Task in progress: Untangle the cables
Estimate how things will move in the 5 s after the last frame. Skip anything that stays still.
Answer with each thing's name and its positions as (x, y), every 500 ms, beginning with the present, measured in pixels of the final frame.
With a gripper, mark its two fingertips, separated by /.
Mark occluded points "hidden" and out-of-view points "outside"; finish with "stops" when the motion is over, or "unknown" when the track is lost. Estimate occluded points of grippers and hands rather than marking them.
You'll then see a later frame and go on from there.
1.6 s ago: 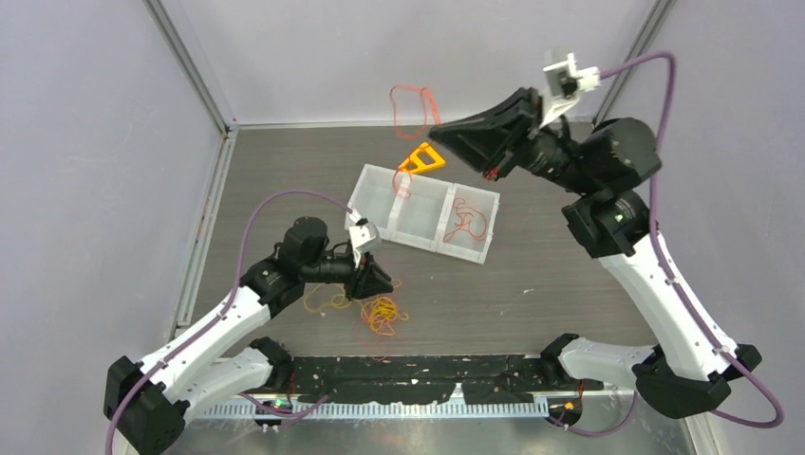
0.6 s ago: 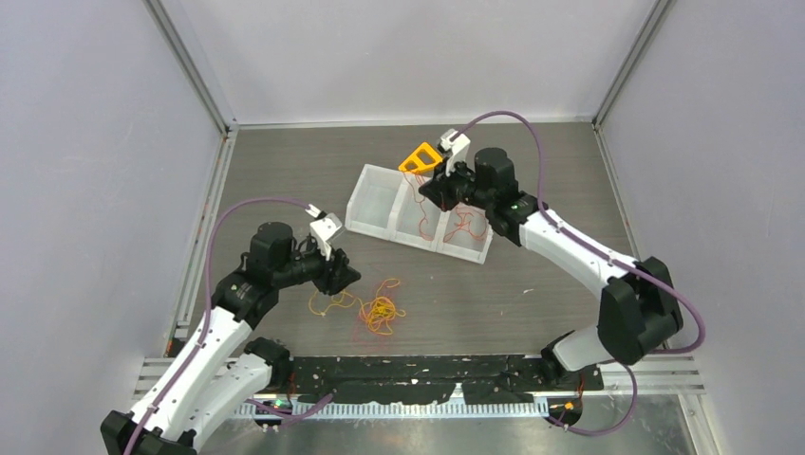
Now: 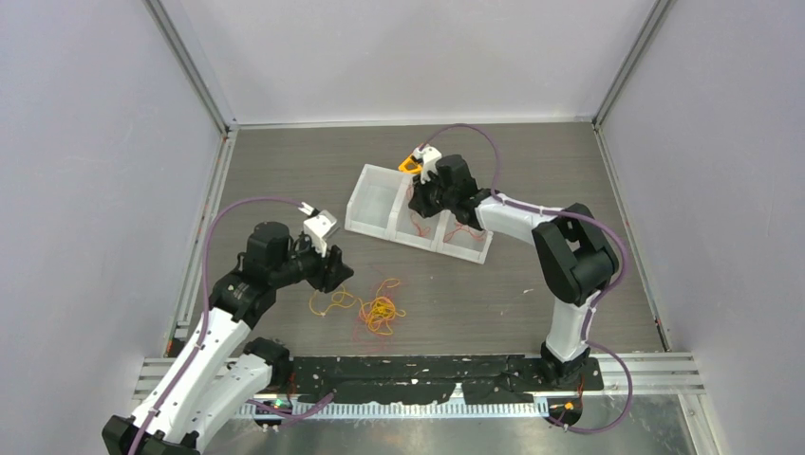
orange cable: (416, 214) (442, 206) (458, 209) (461, 226) (463, 226) (465, 226) (467, 231) (469, 229) (470, 223) stops
yellow cable: (358, 307) (358, 307) (358, 307) (358, 307) (358, 307) (358, 307) (358, 307) (358, 307) (358, 307) (361, 304) (376, 293)
yellow cable: (382, 313) (382, 313) (382, 313) (382, 313) (382, 313) (382, 313) (382, 313) (382, 313) (382, 313) (384, 311) (393, 298)
thin red cable: (375, 315) (375, 315) (375, 315) (375, 315) (375, 315) (375, 315) (375, 315) (375, 315) (375, 315) (377, 314) (390, 307)
robot's left gripper: (340, 259)/(353, 270) (340, 264)/(351, 276) (343, 265)/(354, 276) (343, 265)/(354, 276) (343, 265)/(354, 276) (344, 265)/(354, 276) (342, 264)/(355, 278) (332, 262)/(350, 295) (317, 269)/(327, 298) (316, 273)/(326, 305) (335, 273)/(339, 308)
robot's right gripper: (411, 206)/(411, 205) (434, 170)/(435, 169) (462, 212)/(463, 211) (463, 214)/(464, 214) (468, 183)/(469, 183) (466, 211)/(467, 210) (460, 221)/(461, 221) (453, 217)/(471, 201) (404, 272)/(417, 244) (372, 316)/(381, 294) (394, 290)/(394, 288)

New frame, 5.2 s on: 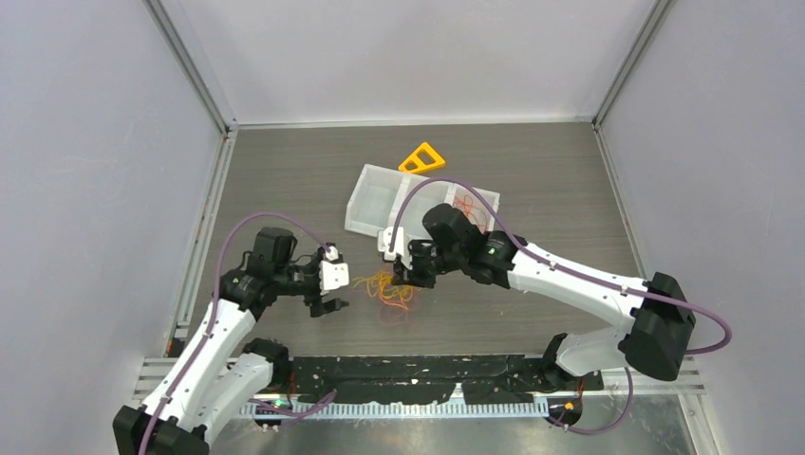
yellow cable: (382, 288) (389, 288) (392, 283) (405, 274) (404, 275) (391, 262) (367, 249) (333, 238) (358, 230) (361, 213) (314, 186)
yellow cable: (396, 293) (401, 291) (409, 287) (421, 278) (421, 279) (421, 278) (388, 275) (328, 270) (384, 270) (399, 285) (416, 277)
thin red cable: (395, 304) (402, 304) (411, 298) (424, 293) (424, 294) (428, 298) (406, 297) (361, 292) (388, 288) (402, 295) (415, 290)
robot's left gripper: (346, 268)/(349, 304) (358, 275)/(358, 301) (354, 288)/(355, 296) (355, 270)/(363, 304) (371, 269)/(374, 279) (336, 242)/(337, 243) (323, 190)/(324, 191) (324, 195)/(325, 196) (326, 199)/(327, 200) (318, 166)/(319, 167) (231, 100)/(233, 100)
robot's right gripper: (393, 281)/(393, 279) (398, 280)/(398, 279) (407, 274)/(407, 272) (422, 267)/(423, 265) (420, 270)/(420, 268) (446, 271)/(447, 268) (454, 290)/(455, 288) (434, 269)/(445, 234) (358, 272)/(365, 232) (375, 277)/(377, 272) (398, 284)/(399, 283)

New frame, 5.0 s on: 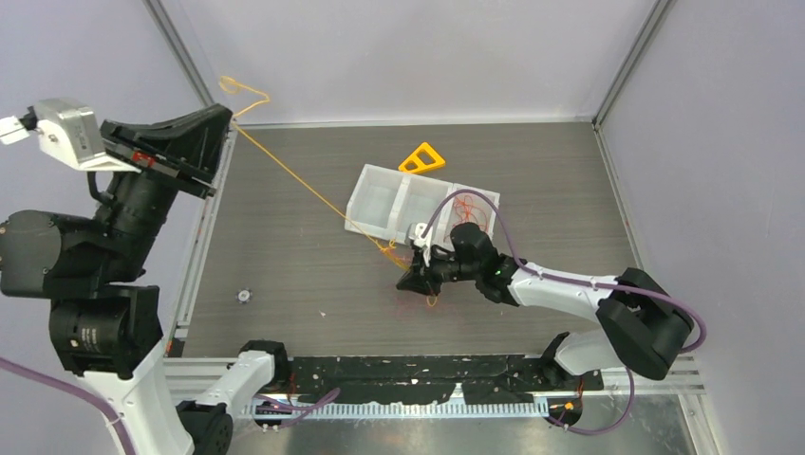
yellow cable: (309, 184) (374, 344) (374, 338) (373, 338) (373, 341) (371, 342) (373, 340) (388, 326) (400, 326) stops
yellow cable: (418, 277) (429, 289) (422, 278) (420, 280) (420, 283) (420, 283) (422, 282) (432, 275) (447, 282) (445, 280) (440, 278)
robot's left gripper: (223, 98)/(225, 99) (102, 72)/(105, 72) (326, 252)/(343, 267) (378, 276)/(382, 299) (390, 278)/(389, 302) (394, 282)/(393, 298) (396, 296)/(396, 298) (387, 278)/(387, 279) (350, 217)/(350, 222) (386, 272)/(394, 295) (410, 274)/(411, 288)
robot's right gripper: (399, 285)/(399, 283) (423, 299)/(424, 297) (416, 275)/(416, 273) (407, 284)/(408, 282) (407, 285)/(408, 283) (408, 289)/(408, 287) (409, 288)/(409, 286) (427, 279)/(428, 278) (437, 289)/(438, 288) (424, 276)/(424, 274) (419, 277)/(419, 275)

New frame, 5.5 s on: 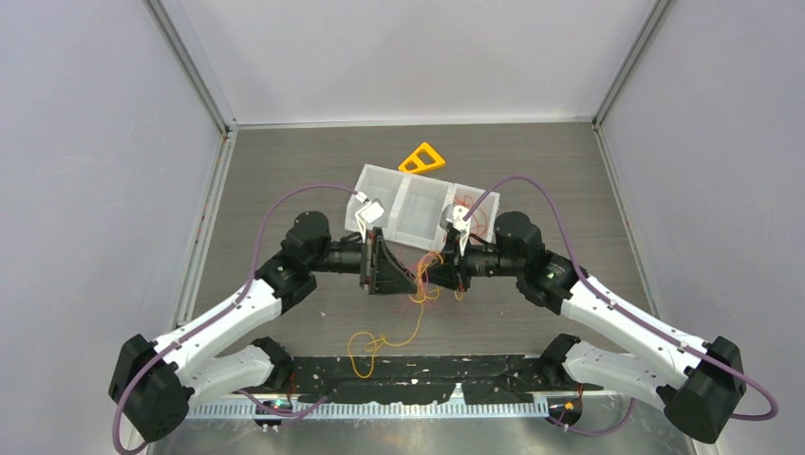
yellow cable: (395, 324) (395, 321) (394, 318) (391, 312) (405, 307) (402, 305) (400, 305) (400, 305) (400, 305) (399, 305) (393, 298)
yellow cable: (435, 277) (436, 273) (436, 270) (435, 267) (449, 273) (440, 271) (435, 269) (436, 267) (435, 268) (435, 277) (422, 263)
robot's left gripper: (416, 279)/(418, 287) (414, 287)/(415, 291) (417, 280)/(418, 282) (405, 263)/(405, 264) (362, 216)/(362, 217) (401, 271)/(403, 281) (419, 282)/(419, 291) (428, 284)/(427, 291) (431, 278)/(431, 281) (421, 278)/(421, 279) (407, 272)/(406, 272)
robot's right gripper: (419, 277)/(419, 275) (424, 267)/(424, 265) (423, 268)/(424, 267) (431, 262)/(432, 260) (448, 268)/(449, 267) (429, 266)/(430, 265) (421, 267)/(422, 266) (420, 265)/(421, 263) (420, 263)/(421, 261) (424, 274)/(429, 265) (443, 256)/(445, 254)

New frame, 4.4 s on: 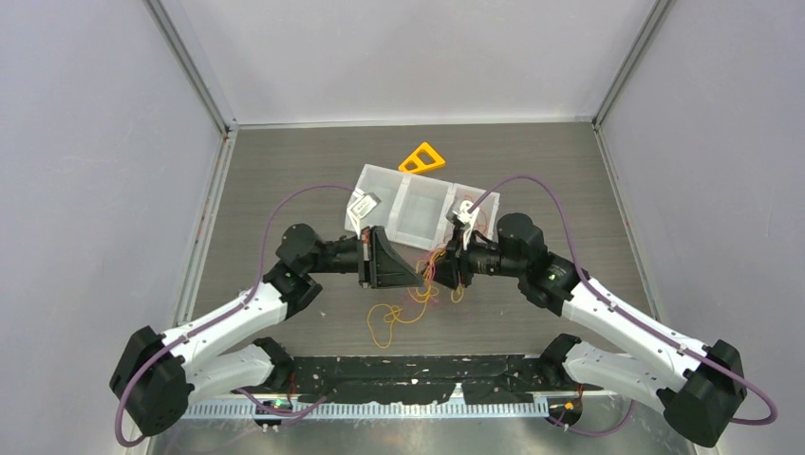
yellow cable: (400, 305) (394, 299) (378, 249) (330, 175) (333, 153) (314, 142) (338, 196) (355, 255) (351, 283) (355, 277) (359, 274)
yellow cable: (436, 279) (424, 265) (433, 275) (439, 277) (447, 290) (456, 291) (461, 292) (465, 292) (468, 290) stops
thin red cable: (428, 280) (434, 277) (443, 281) (440, 284) (436, 289) (437, 291) (443, 294) (448, 295) (450, 295) (451, 294) (459, 291)
robot's left gripper: (423, 278)/(423, 278) (407, 273)/(407, 274) (379, 227)/(378, 229) (295, 138)/(295, 141) (244, 24)/(246, 26) outside (289, 84)/(291, 85) (306, 245)/(307, 246) (356, 270)/(353, 304) (402, 276)/(396, 294) (406, 283)/(402, 294)
robot's right gripper: (422, 273)/(426, 264) (441, 259)/(443, 255) (453, 261)/(454, 261) (459, 274)/(459, 273) (466, 291)/(466, 291) (486, 288)/(486, 288) (482, 290)/(490, 260) (461, 286)/(468, 255) (443, 293)/(449, 272) (463, 290)/(467, 278) (473, 288)/(476, 279)

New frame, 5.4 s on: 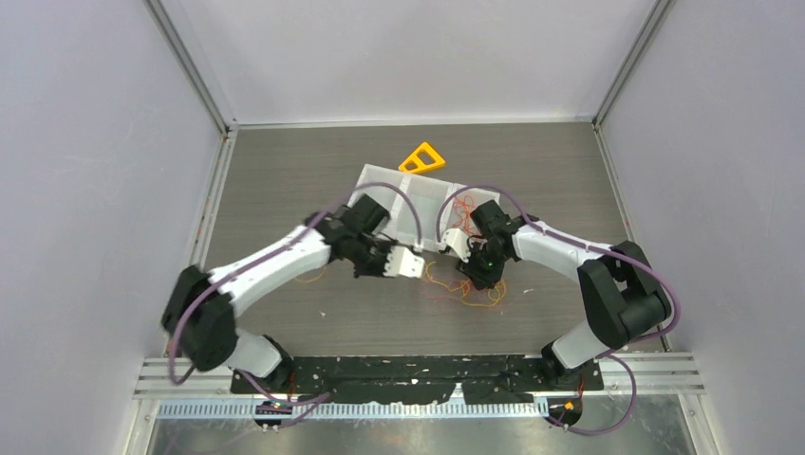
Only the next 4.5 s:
yellow cable: (343, 266) (305, 268) (297, 273) (300, 271) (324, 231) (347, 208) (363, 206) (379, 203) (380, 206) (378, 211)
robot's left gripper: (385, 272)/(385, 274) (316, 253)/(316, 255) (298, 244)/(297, 278) (292, 254)/(292, 258) (309, 181)/(309, 182) (357, 146)/(358, 147) (377, 144)/(378, 145) (380, 177)/(381, 178) (369, 176)/(370, 177) (371, 182)/(385, 192)

